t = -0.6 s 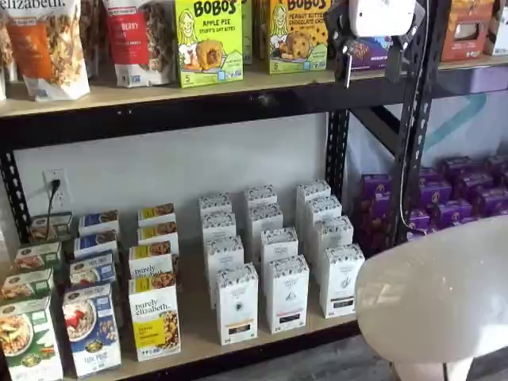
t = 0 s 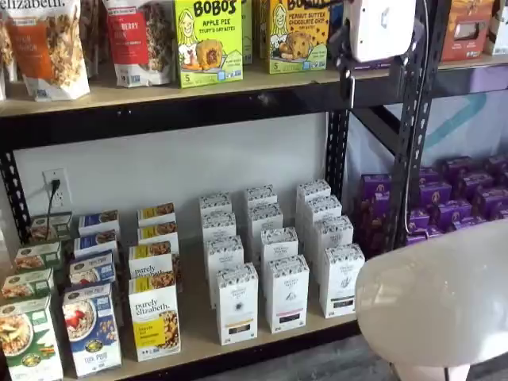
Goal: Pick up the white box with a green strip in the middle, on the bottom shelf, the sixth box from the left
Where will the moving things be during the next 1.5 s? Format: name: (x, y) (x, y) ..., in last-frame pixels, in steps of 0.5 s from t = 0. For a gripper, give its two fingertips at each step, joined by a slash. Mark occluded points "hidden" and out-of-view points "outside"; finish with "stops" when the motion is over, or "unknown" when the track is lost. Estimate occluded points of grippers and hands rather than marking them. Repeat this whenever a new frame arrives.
robot gripper: (350, 108)/(395, 98) (347, 168)/(386, 156) (339, 205)/(375, 193) (332, 242)/(363, 231)

